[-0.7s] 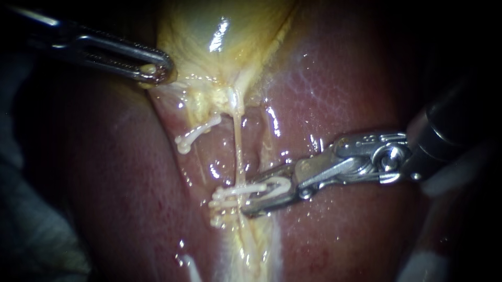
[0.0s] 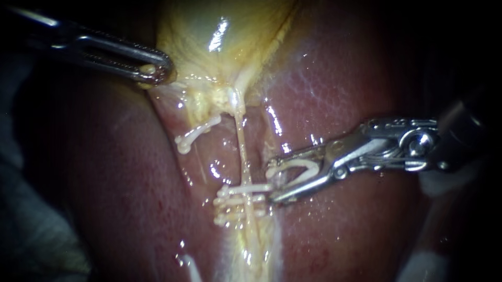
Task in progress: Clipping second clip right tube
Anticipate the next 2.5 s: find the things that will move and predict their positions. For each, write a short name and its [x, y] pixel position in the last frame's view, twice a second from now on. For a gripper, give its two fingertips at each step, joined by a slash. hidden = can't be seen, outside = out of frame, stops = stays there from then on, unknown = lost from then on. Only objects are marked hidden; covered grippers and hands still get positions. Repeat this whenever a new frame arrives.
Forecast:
white surgical clip: [292, 175] [276, 159] [258, 166] [244, 173] [242, 177] [240, 182]
right gripper: [268, 164]/[269, 200] [255, 152]/[252, 178] [233, 161]/[233, 186] [215, 169]/[217, 193] [213, 178]/[215, 195] [210, 186]/[212, 196]

